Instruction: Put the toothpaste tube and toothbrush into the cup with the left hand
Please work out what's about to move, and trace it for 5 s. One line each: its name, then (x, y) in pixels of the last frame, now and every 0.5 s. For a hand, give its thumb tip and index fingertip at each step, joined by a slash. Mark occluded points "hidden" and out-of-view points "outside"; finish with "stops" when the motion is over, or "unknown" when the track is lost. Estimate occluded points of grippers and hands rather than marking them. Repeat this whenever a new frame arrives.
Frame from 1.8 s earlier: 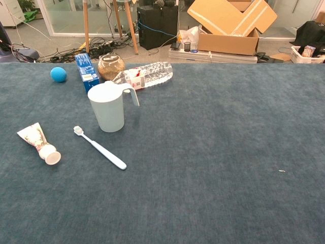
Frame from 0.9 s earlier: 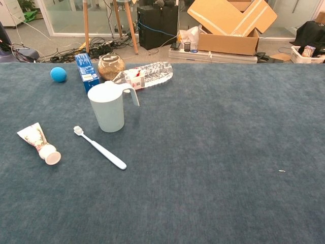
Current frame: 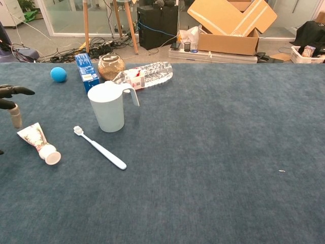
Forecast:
white toothpaste tube: (40, 143) (40, 143) (40, 143) (41, 143) (44, 141) (46, 136) (43, 124) (34, 103) (44, 68) (71, 34) (94, 42)
left robot hand: (2, 152)/(18, 127) (24, 151)/(42, 128) (26, 154)/(44, 130) (36, 152)/(50, 135) (44, 147)/(52, 137) (47, 139)/(52, 131) (42, 123)/(46, 113) (29, 98)/(27, 90) (36, 55)/(31, 49) (62, 14)/(57, 8) (88, 28)/(84, 22)

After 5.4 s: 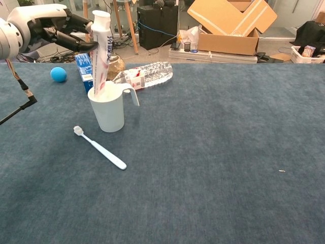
white toothpaste tube: (102, 53) (107, 67) (112, 83) (111, 92) (107, 94) (102, 93) (99, 92) stops
left robot hand: (96, 45)/(93, 37) (103, 58)/(99, 52) (107, 75)/(103, 70) (106, 84)/(103, 79) (104, 87)/(102, 81) (101, 88)/(106, 78) (93, 83)/(101, 66) (70, 88)/(78, 59) (38, 102)/(54, 65) (21, 120)/(45, 85) (64, 149)/(79, 131)

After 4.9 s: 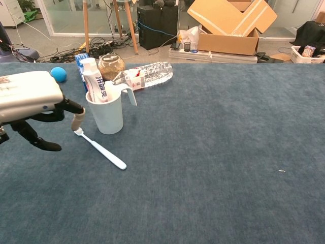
light blue toothbrush: (101, 148) (101, 148) (101, 148) (101, 149) (100, 150) (98, 153) (93, 152) (88, 141) (84, 124) (92, 99) (97, 63)
left robot hand: (60, 148)/(74, 129) (83, 151)/(99, 139) (92, 156)/(107, 146) (96, 159)/(109, 149) (98, 161)/(108, 152) (99, 161)/(106, 154) (97, 161)/(101, 152) (93, 148)/(96, 138) (90, 128)/(90, 117) (100, 98)/(98, 87) (105, 60)/(100, 51)

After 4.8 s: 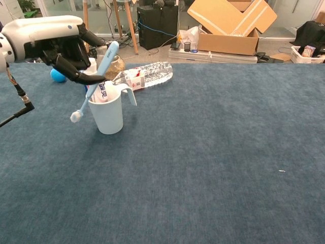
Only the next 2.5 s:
light blue toothbrush: (96, 81) (99, 37) (97, 50) (96, 60) (95, 86) (95, 101)
left robot hand: (104, 78)/(101, 68) (106, 34)/(100, 26) (103, 46)/(97, 39) (101, 57)/(96, 50) (100, 64)/(100, 55) (89, 64)/(98, 47)

